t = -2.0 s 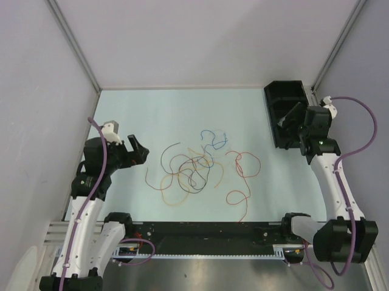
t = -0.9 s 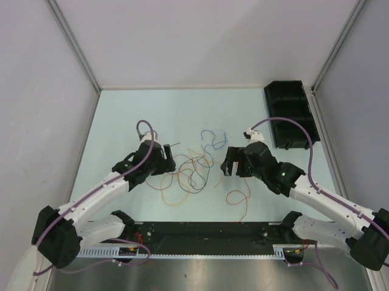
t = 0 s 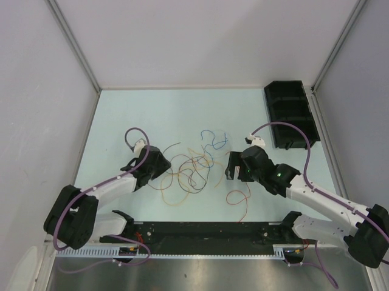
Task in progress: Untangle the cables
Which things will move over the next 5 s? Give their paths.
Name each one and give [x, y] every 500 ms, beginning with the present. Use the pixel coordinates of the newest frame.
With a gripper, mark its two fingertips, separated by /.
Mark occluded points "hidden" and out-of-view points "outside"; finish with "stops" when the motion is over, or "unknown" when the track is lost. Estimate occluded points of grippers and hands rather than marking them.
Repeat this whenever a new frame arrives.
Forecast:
dark brown cable: [188, 170] [190, 169] [184, 150] [174, 124] [174, 127] [174, 128] [172, 128] [178, 116] [194, 121] [203, 122] [206, 114]
dark red cable: [179, 171] [179, 171] [175, 169] [170, 168] [170, 168] [170, 168] [169, 167] [178, 171] [200, 162] [199, 162] [198, 160]
robot's left gripper: [160, 170]/[169, 163] [170, 162]/[170, 162] [169, 121]/[169, 121] [160, 78]/[160, 78] [163, 89]/[163, 89] [162, 91]/[162, 91] [151, 100]/[151, 100] [169, 132]/[179, 128] [167, 158]/[181, 156] [189, 161]/[203, 166] [214, 150]/[214, 150]
robot's right gripper: [226, 172]/[246, 173] [228, 174]/[248, 175] [216, 158]/[236, 155] [192, 142]/[207, 130] [167, 149]/[181, 138] [162, 139]/[163, 138] [162, 130]/[162, 130] [175, 71]/[175, 71] [178, 80]/[178, 80] [183, 78]/[183, 78] [194, 75]/[194, 75]

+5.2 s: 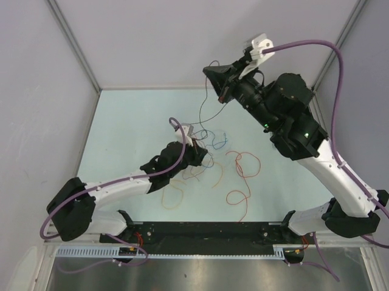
dark brown cable: [207, 110] [292, 89] [282, 106] [293, 88] [303, 107] [304, 111] [305, 111] [305, 116] [301, 120] [297, 127] [296, 132]
dark red cable: [197, 159] [166, 170] [170, 165] [169, 162] stops
robot's left gripper: [206, 150]/[206, 150] [162, 156]/[162, 156] [154, 145]/[172, 140] [139, 159]/[159, 158] [136, 158]/[155, 157] stops
robot's right gripper: [206, 67]/[206, 67] [309, 36]/[309, 36] [291, 42]/[291, 42] [302, 25]/[302, 25] [326, 51]/[326, 51] [323, 48]/[323, 48] [328, 57]/[328, 57] [314, 76]/[314, 76] [300, 86]/[300, 86] [290, 105]/[290, 105] [285, 125]/[285, 125]

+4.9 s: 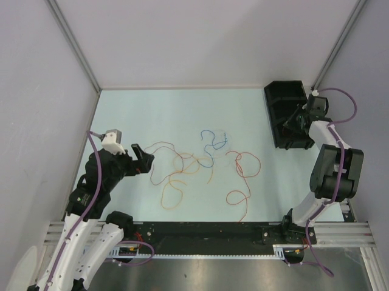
dark red cable: [168, 161] [168, 161] [168, 161] [168, 161] [171, 161] [175, 160] [181, 156] [181, 159] [177, 143] [168, 96] [206, 93]
robot's left gripper: [133, 158]/[153, 156] [133, 158]/[152, 156] [133, 158]/[153, 155] [148, 164]/[166, 163] [167, 171]/[181, 172] [178, 170]/[178, 170] [184, 150]/[184, 150] [184, 160]/[184, 160] [183, 162]/[183, 162] [154, 159]/[174, 164] [146, 160]/[166, 163]
robot's right gripper: [285, 124]/[285, 124] [286, 123]/[293, 128] [291, 108]/[302, 115] [238, 134]/[251, 135] [235, 145]/[248, 146] [235, 145]/[248, 146] [213, 134]/[222, 136] [184, 145]/[191, 151] [180, 148]/[180, 148] [174, 85]/[174, 85] [204, 71]/[204, 71]

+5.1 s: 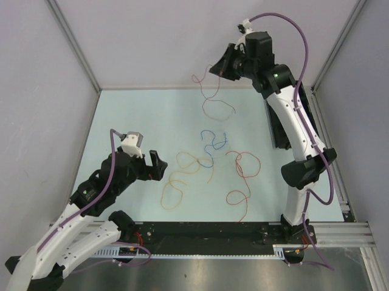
dark red cable: [212, 94] [276, 105] [276, 95] [279, 84] [278, 74] [285, 74] [294, 73] [293, 67] [291, 77] [288, 83] [289, 84]
robot's right gripper: [212, 71]/[212, 71] [271, 73]/[271, 73] [292, 69]/[292, 69] [288, 56]/[288, 56] [284, 52]/[284, 52] [293, 63]/[293, 63] [310, 51]/[310, 51] [311, 44]/[311, 44] [300, 60]/[300, 60] [297, 77]/[297, 77] [300, 80]/[300, 80]

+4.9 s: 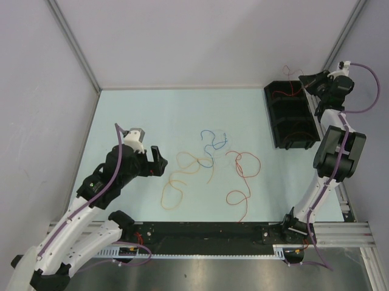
yellow-orange cable: [185, 176] [185, 176] [185, 176] [185, 176] [185, 176] [185, 176] [185, 176] [185, 176] [186, 176] [188, 157] [193, 169]
robot's left gripper: [146, 159]/[166, 161] [145, 159]/[166, 161] [146, 159]/[166, 161] [145, 159]/[165, 159] [145, 158]/[165, 159] [146, 159]/[165, 160] [151, 161]/[169, 160] [162, 161]/[178, 158] [180, 160]/[180, 160] [185, 121]/[185, 121] [185, 151]/[185, 151]
robot's right gripper: [301, 77]/[301, 77] [302, 80]/[302, 80] [296, 81]/[296, 81] [292, 77]/[298, 84] [302, 71]/[311, 81] [269, 84]/[281, 92] [242, 120]/[255, 124] [236, 142]/[250, 145] [239, 145]/[253, 148] [233, 130]/[245, 129] [211, 142]/[215, 134]

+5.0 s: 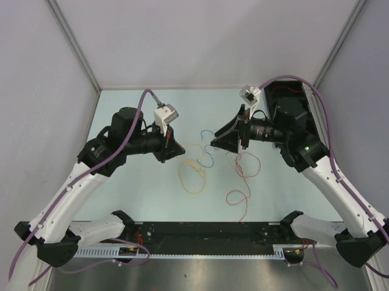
yellow-orange cable: [193, 169] [194, 174] [194, 178] [195, 183] [183, 194] [182, 196] [182, 196] [182, 196] [180, 188] [173, 145] [214, 80]
robot's left gripper: [185, 151]/[185, 151] [186, 157]/[186, 157] [186, 156]/[186, 156] [181, 153]/[181, 153] [171, 162]/[185, 167] [139, 159]/[159, 158] [115, 159]/[136, 153] [119, 158]/[139, 153] [119, 159]/[140, 153] [121, 158]/[141, 153] [123, 158]/[143, 154]
robot's right gripper: [211, 142]/[215, 134] [195, 149]/[199, 142] [192, 152]/[192, 152] [192, 146]/[192, 146] [192, 150]/[201, 143] [182, 180]/[191, 170] [171, 207]/[177, 195] [164, 215]/[169, 204] [166, 206]/[166, 206] [170, 129]/[170, 129] [217, 36]/[217, 36]

